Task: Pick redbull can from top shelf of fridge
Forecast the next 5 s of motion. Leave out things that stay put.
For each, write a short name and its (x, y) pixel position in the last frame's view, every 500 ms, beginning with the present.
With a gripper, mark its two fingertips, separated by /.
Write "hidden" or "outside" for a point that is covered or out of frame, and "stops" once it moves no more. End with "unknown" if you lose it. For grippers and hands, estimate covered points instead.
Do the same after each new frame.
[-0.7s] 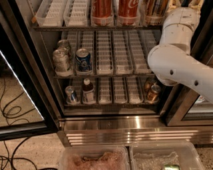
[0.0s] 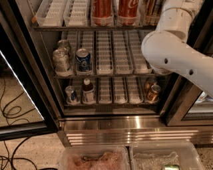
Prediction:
blue and silver Red Bull can: hidden hidden hidden hidden hidden hidden (196, 28) (192, 29) (178, 34) (173, 54) (173, 75)
robot gripper with yellow fingers: outside outside outside outside outside outside (182, 22)/(208, 8) (178, 23)/(205, 9) (166, 30)/(191, 17) (161, 51)/(184, 39) (161, 74)/(184, 62)

